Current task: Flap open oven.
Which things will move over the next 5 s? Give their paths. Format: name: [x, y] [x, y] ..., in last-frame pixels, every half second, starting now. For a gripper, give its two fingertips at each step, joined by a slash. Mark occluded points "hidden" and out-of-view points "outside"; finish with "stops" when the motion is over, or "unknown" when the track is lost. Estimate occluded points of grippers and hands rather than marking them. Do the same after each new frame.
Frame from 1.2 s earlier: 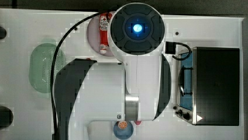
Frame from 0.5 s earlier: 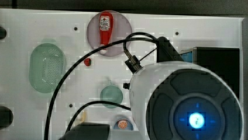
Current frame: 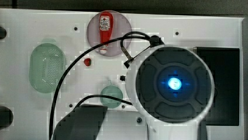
blue oven door with black handle: hidden hidden [186, 80] [186, 80] [186, 80] [186, 80] [186, 80] [186, 80] [178, 80] [169, 80] [165, 80]
gripper: [145, 85]/[139, 77] [152, 92]/[145, 85] [183, 91]/[175, 86] [205, 88]/[197, 86] [198, 85]/[192, 84] [194, 84]/[188, 83] [194, 83]/[188, 82] [191, 82]/[184, 82] [177, 79]/[171, 80] [160, 77]/[155, 78] [149, 85]/[145, 85]

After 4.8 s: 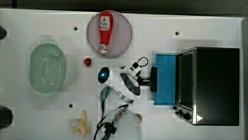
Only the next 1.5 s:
gripper: [150, 83]/[145, 84] [149, 83]/[144, 83] [142, 80]/[138, 78] [138, 69]/[133, 65]

